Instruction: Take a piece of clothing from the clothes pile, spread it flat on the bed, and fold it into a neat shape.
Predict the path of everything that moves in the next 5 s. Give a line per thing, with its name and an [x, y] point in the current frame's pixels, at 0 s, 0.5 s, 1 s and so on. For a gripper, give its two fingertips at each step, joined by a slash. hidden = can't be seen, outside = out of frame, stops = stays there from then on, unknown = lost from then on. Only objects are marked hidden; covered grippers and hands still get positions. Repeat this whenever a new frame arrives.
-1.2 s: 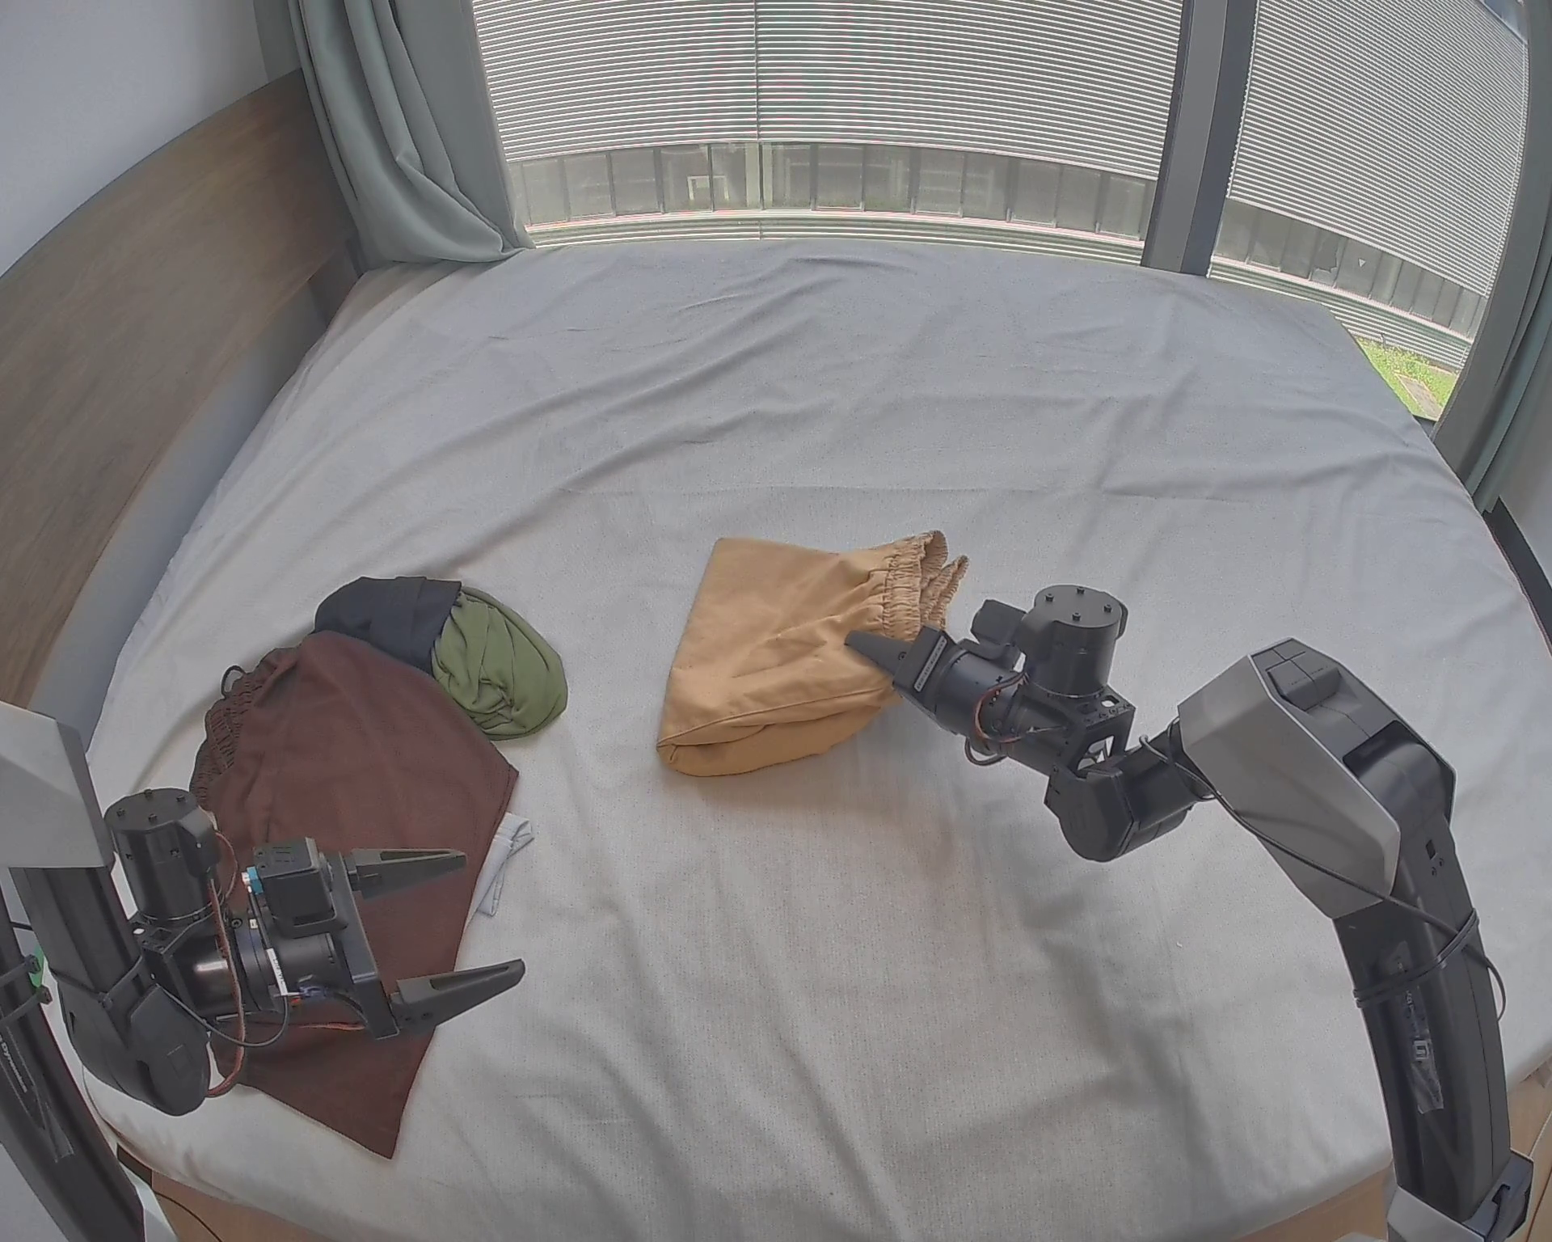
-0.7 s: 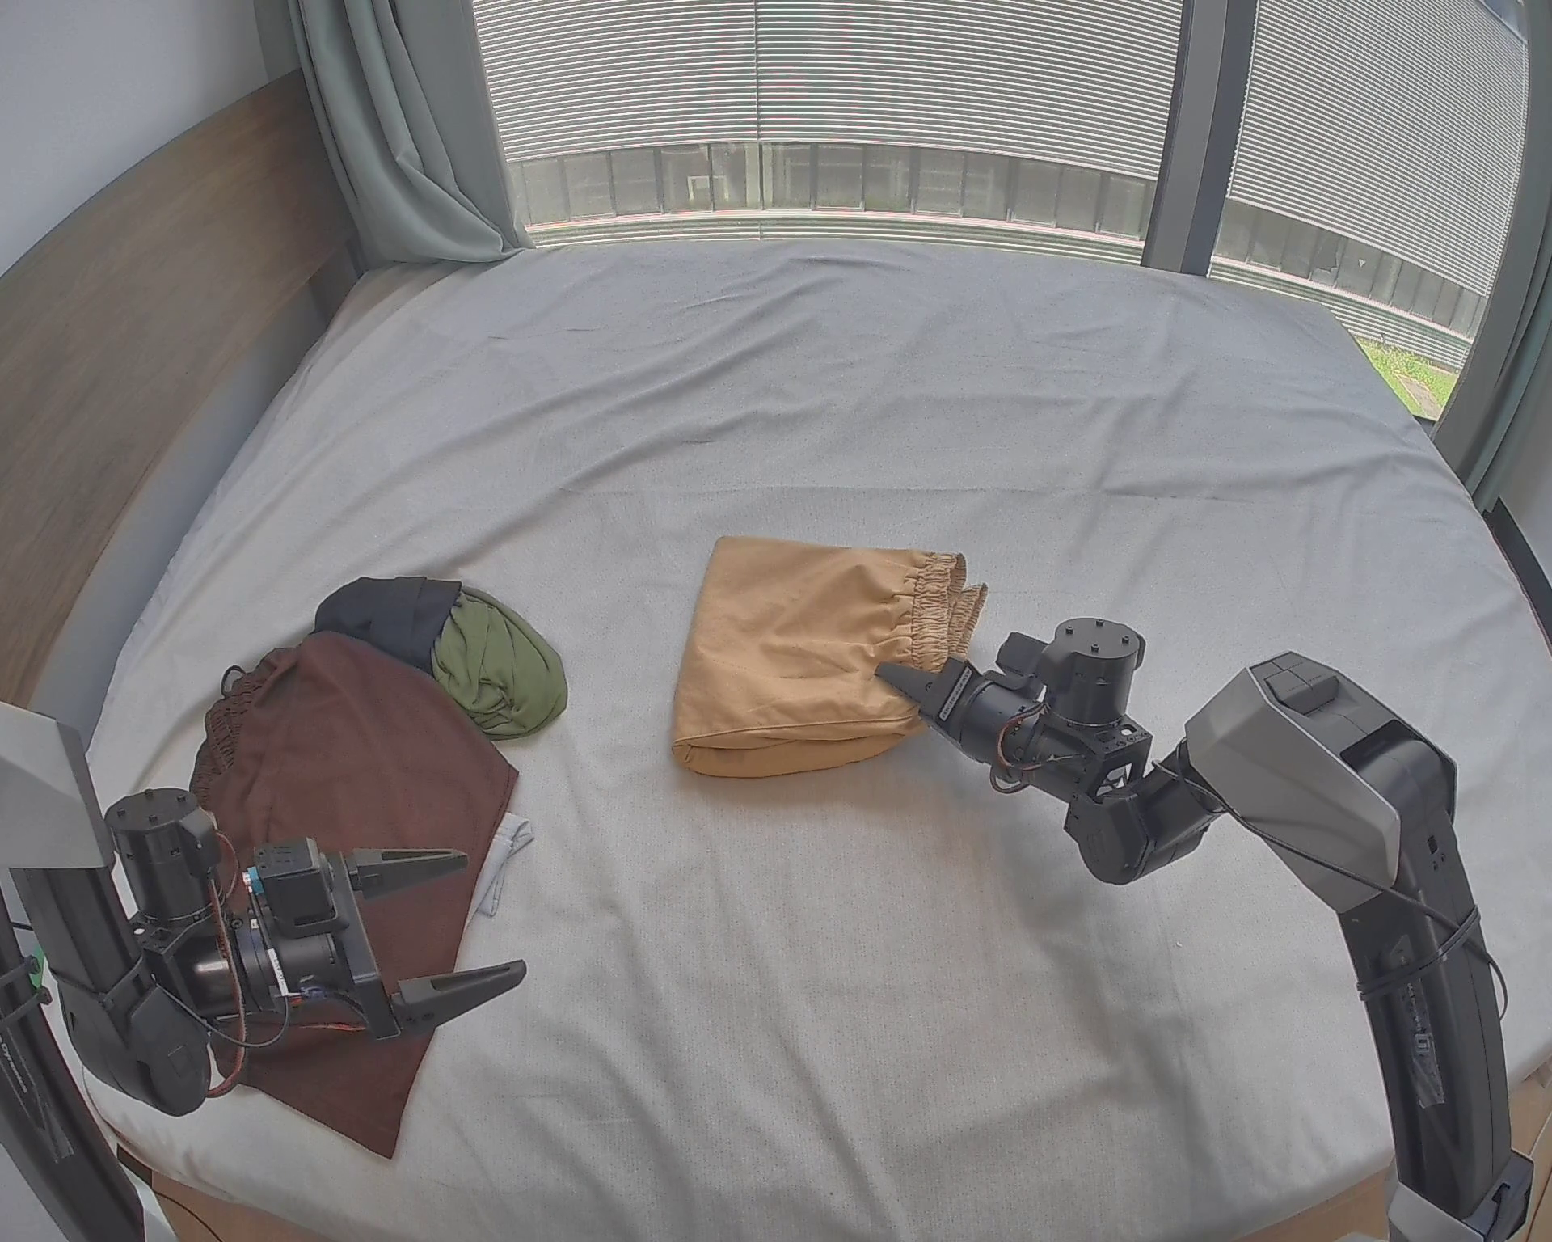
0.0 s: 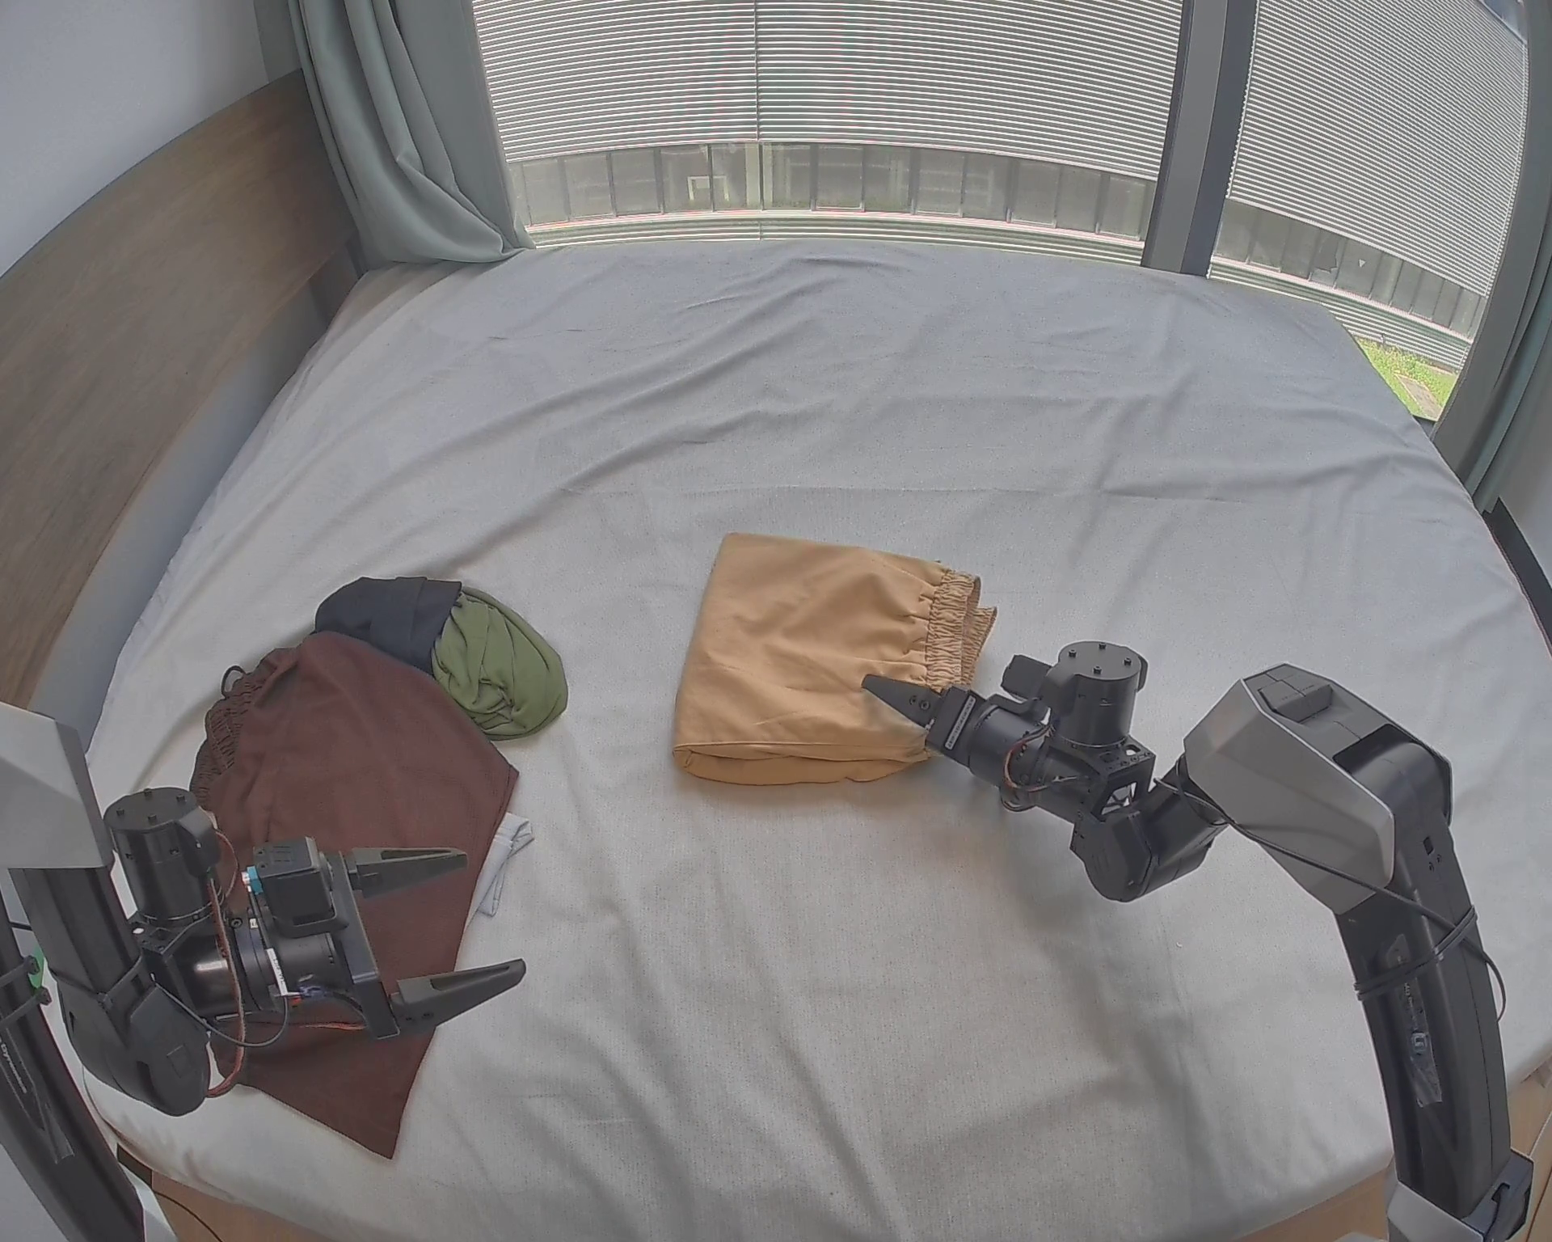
robot's left gripper: [466, 863]/[520, 968] [465, 857]/[520, 963] [464, 855]/[519, 961] [466, 856]/[520, 963] [467, 858]/[521, 964] [470, 862]/[523, 968] [482, 864]/[535, 977] [542, 901]/[588, 1047] [485, 861]/[544, 1078] [321, 776]/[401, 923] [251, 961]/[322, 1143]
robot's right gripper: [872, 681]/[929, 713] [898, 752]/[959, 778] [842, 738]/[911, 759] [843, 587]/[904, 621] [873, 613]/[930, 645] [880, 650]/[936, 680] [873, 630]/[934, 659] [928, 657]/[1010, 648] [1093, 627]/[1181, 582] [1410, 629]/[1463, 579] [1506, 872]/outside

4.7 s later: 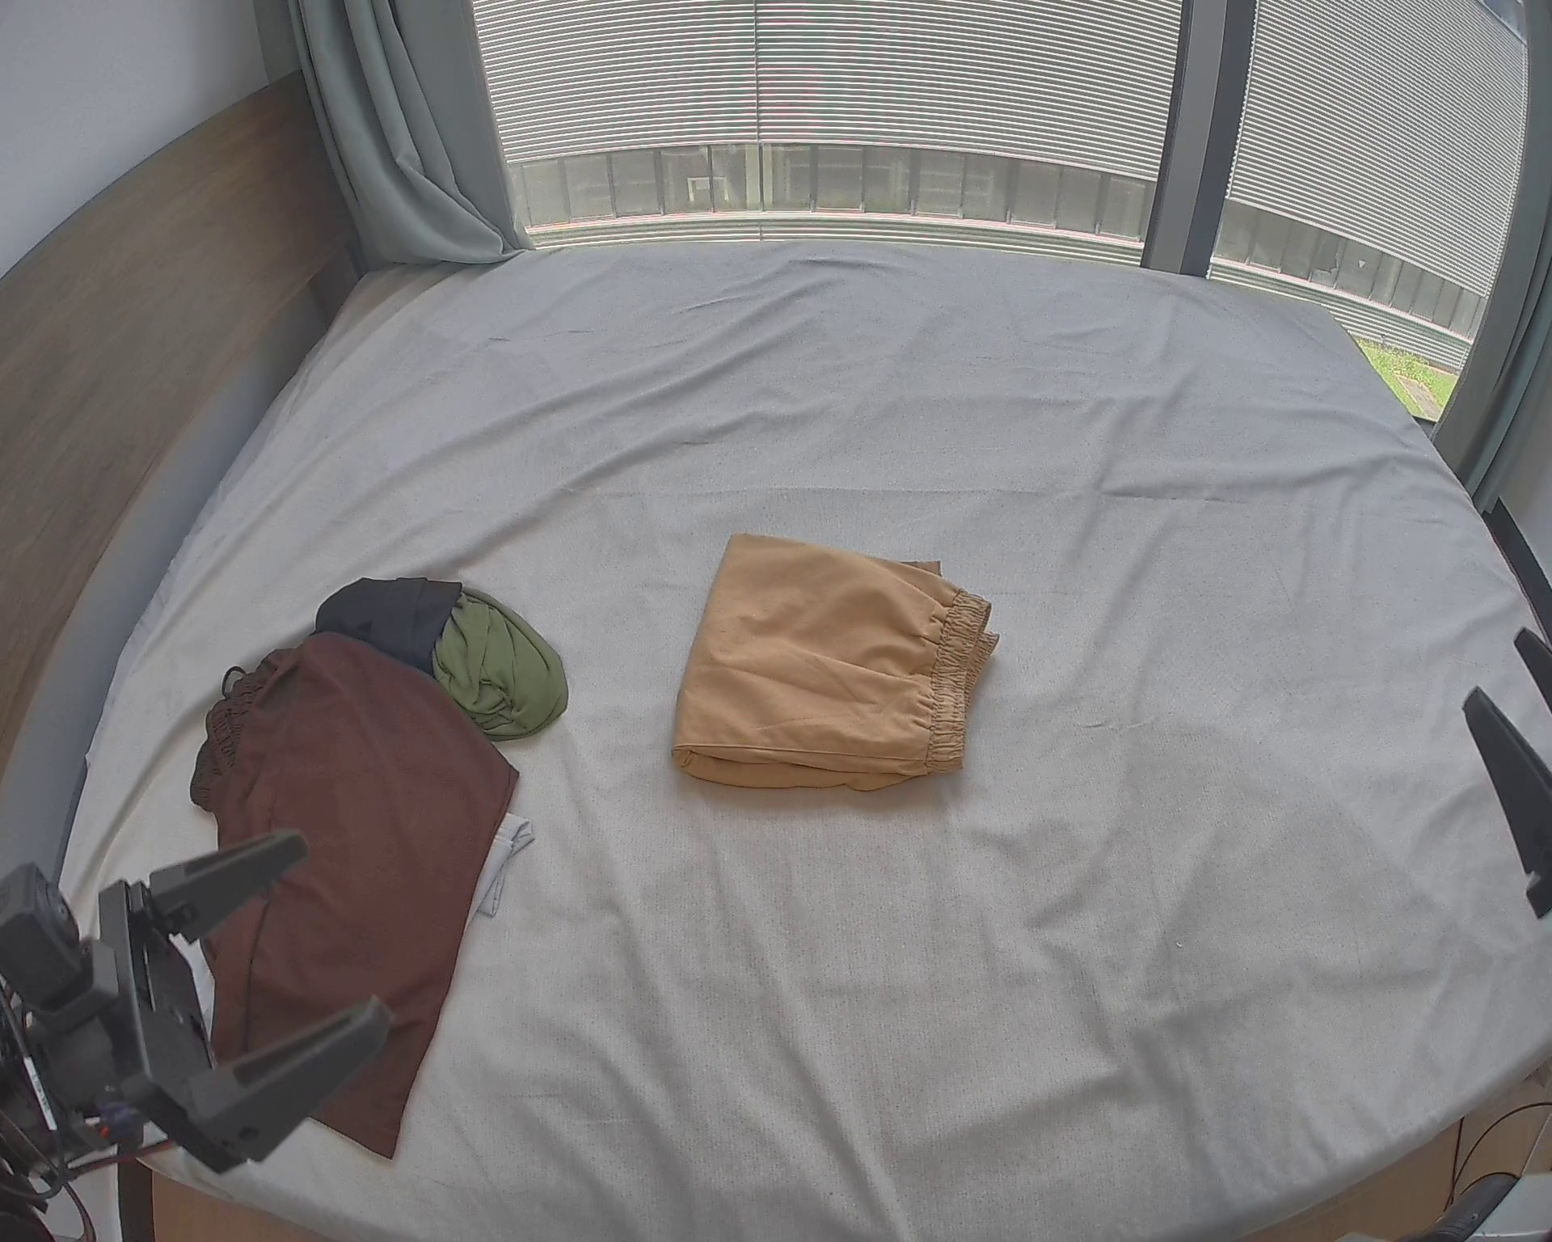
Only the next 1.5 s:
robot's left gripper: [297, 845]/[371, 1006] [204, 993]/[278, 1179] [171, 1076]/[275, 1236] [73, 1027]/[189, 1107]
robot's right gripper: [1479, 693]/[1525, 634] [1516, 949]/outside [1461, 1033]/[1541, 974] [1463, 1038]/[1544, 982]

